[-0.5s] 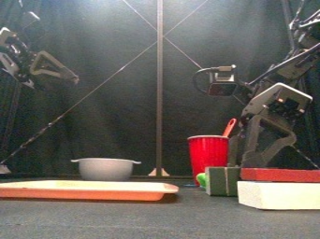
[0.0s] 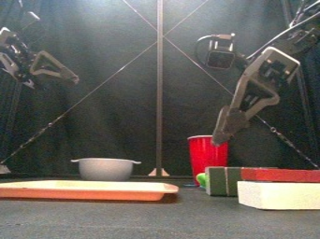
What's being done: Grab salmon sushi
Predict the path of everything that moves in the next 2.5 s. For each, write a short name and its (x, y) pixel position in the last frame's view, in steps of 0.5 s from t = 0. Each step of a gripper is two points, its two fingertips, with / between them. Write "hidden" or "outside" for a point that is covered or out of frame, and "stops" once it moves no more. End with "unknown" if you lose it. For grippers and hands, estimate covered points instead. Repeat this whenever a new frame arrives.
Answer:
right gripper: (213, 143)/(217, 145) (237, 136)/(253, 119) (263, 162)/(308, 142) (259, 172)/(316, 161) (252, 176)/(309, 172) (253, 181)/(306, 184)

